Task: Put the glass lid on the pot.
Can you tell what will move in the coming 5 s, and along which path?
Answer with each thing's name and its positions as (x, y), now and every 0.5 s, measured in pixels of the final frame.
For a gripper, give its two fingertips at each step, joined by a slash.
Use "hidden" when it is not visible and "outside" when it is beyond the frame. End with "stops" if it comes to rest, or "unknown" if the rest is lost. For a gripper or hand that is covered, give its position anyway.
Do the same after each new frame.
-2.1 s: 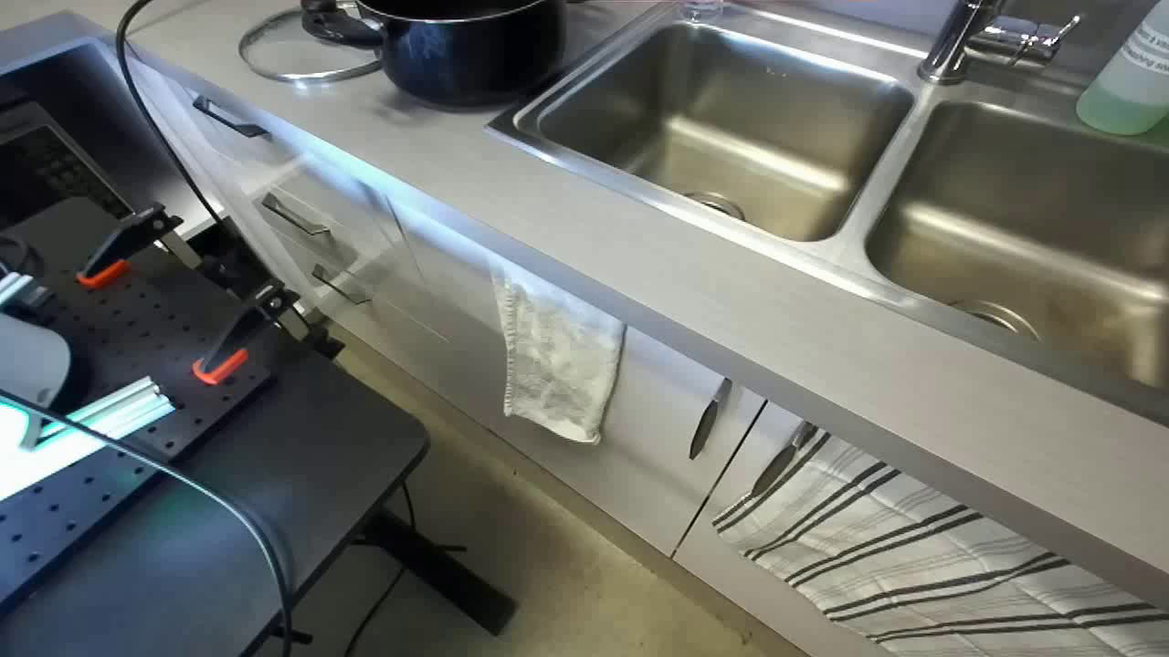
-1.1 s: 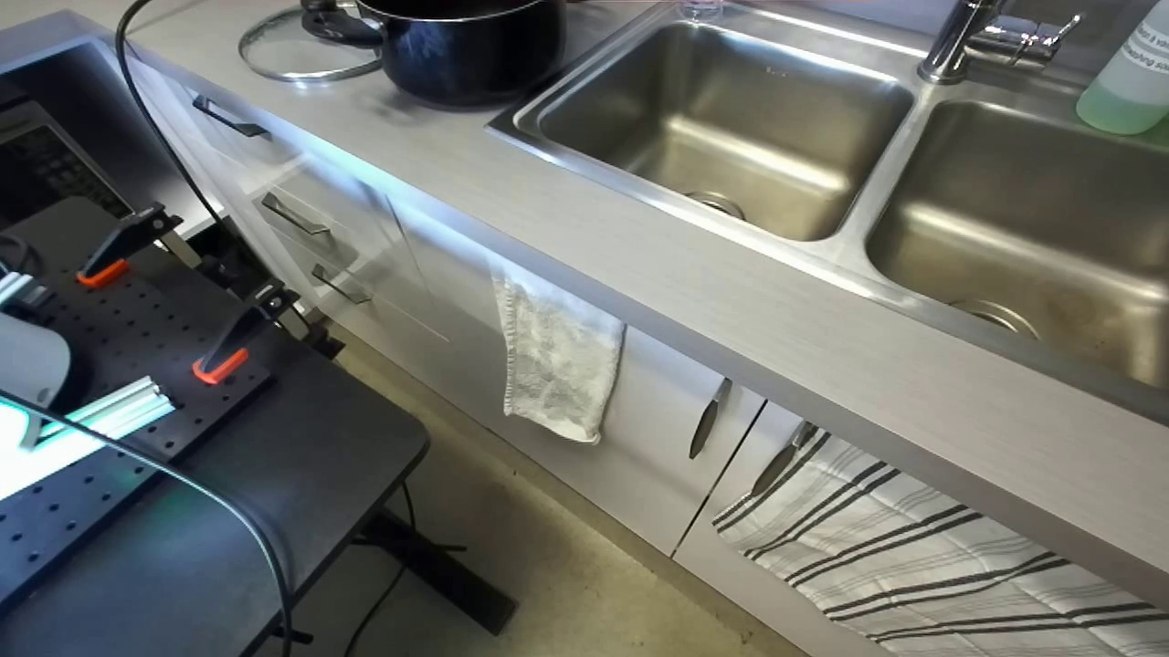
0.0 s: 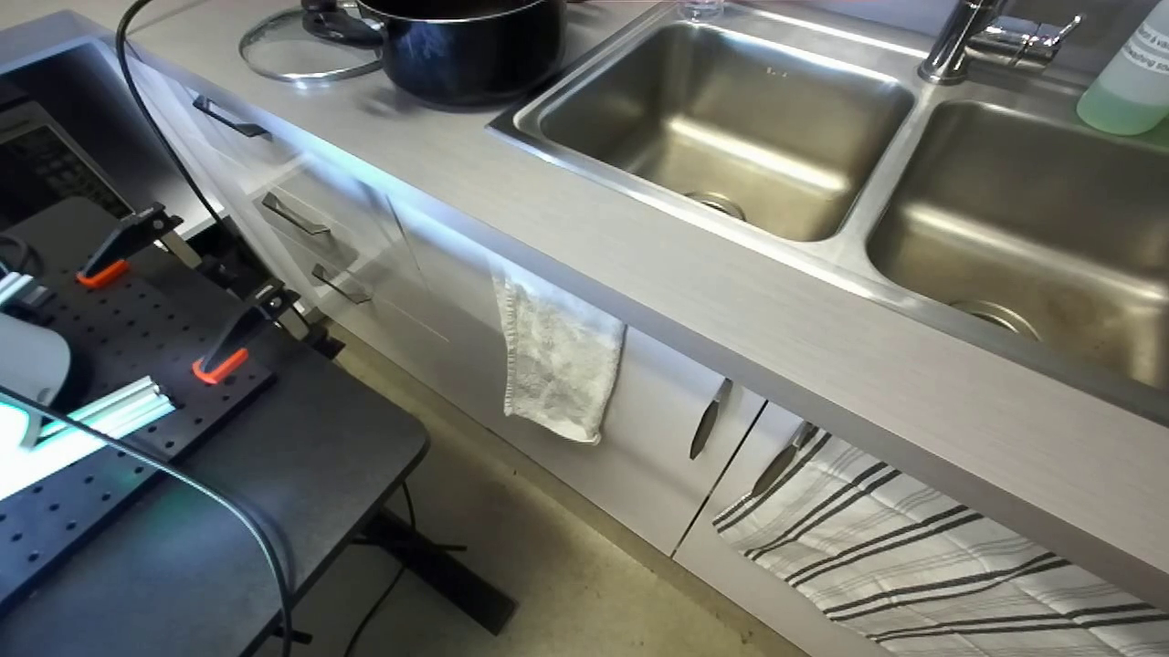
glass pot lid: (316, 44) (316, 44) (316, 44) (316, 44) (316, 44) (311, 44) (290, 40) (244, 12) hidden hidden hidden
robot gripper: outside outside outside outside (287, 13)/(351, 4) (296, 16)/(334, 7) (272, 11)/(310, 4) outside outside outside outside

